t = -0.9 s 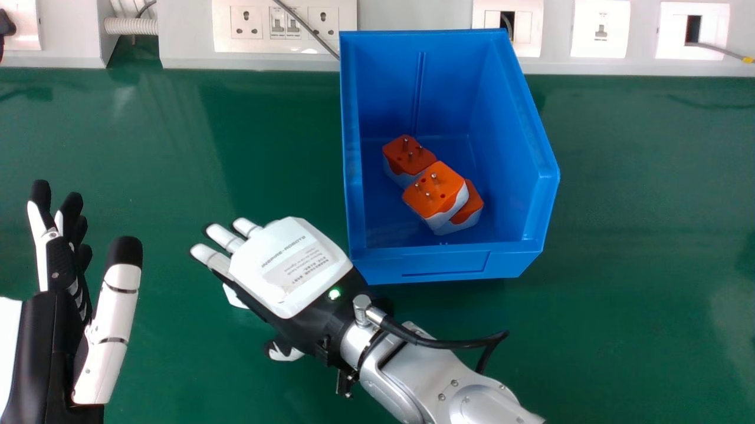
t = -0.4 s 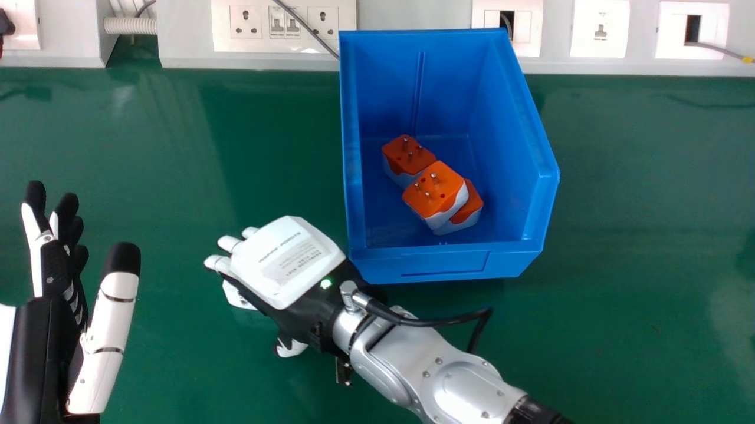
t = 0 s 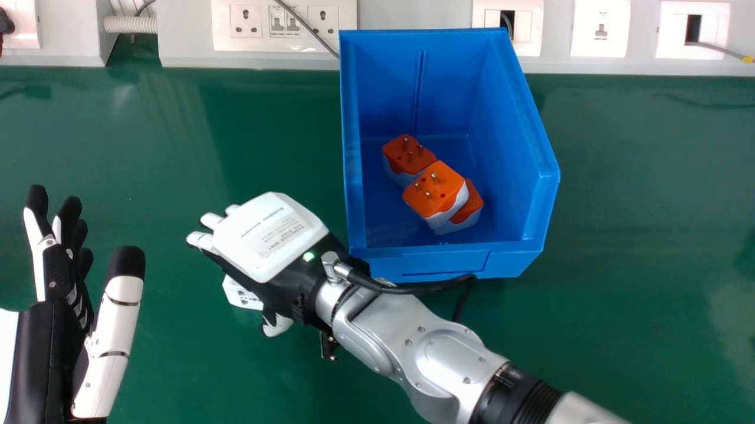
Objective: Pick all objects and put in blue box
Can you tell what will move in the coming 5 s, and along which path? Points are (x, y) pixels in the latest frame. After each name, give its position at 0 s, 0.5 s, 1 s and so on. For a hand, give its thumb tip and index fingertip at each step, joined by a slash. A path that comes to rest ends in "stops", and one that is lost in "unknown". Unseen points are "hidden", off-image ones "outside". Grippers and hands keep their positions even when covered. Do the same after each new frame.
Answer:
orange and white plug adapter: (251, 286) (251, 286) (251, 286) (264, 299) (262, 300) (252, 293) (241, 286) (341, 269) (441, 207) (452, 151) (413, 151)
left robot hand: (129, 253)/(38, 191) (119, 254)/(31, 191) (116, 261)/(15, 198) (115, 265)/(9, 201) (111, 263)/(5, 199) (106, 257)/(2, 194) (101, 252)/(0, 188) (98, 249)/(2, 187) (112, 245)/(13, 180) (114, 243)/(18, 177) (121, 245)/(27, 178)
right robot hand: (265, 331)/(189, 240) (275, 342)/(198, 254) (288, 350)/(217, 267) (286, 360)/(234, 293) (272, 363)/(230, 296) (251, 361)/(212, 282) (229, 359)/(195, 269) (318, 341)/(297, 239) (404, 269)/(404, 168) (416, 203)/(425, 122) (386, 206)/(388, 125)

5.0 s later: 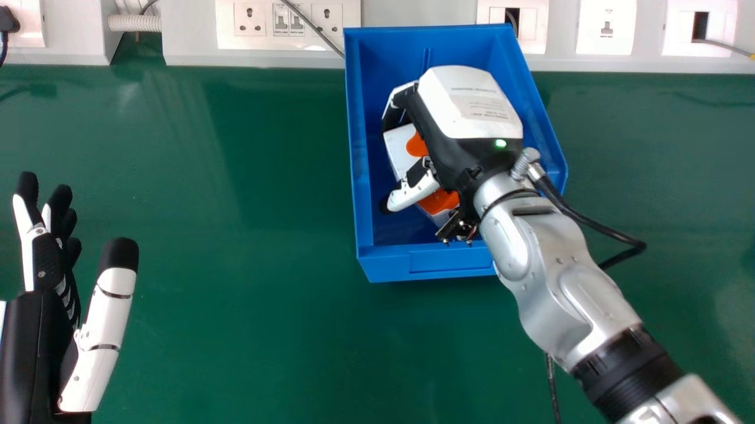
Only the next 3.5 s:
orange and white plug adapter: (413, 151) (419, 143) (420, 134) (410, 163) (395, 212) stops
left robot hand: (121, 245)/(27, 178) (113, 250)/(21, 183) (114, 248)/(24, 183) (119, 247)/(30, 183) (126, 244)/(37, 179) (141, 237)/(53, 175) (160, 233)/(71, 177) (158, 232)/(67, 178)
right robot hand: (386, 206)/(388, 125) (402, 197)/(399, 122) (400, 186)/(399, 114) (390, 172)/(401, 78) (377, 154)/(403, 26) (405, 172)/(452, 35) (513, 215)/(587, 84) (608, 217)/(678, 117)

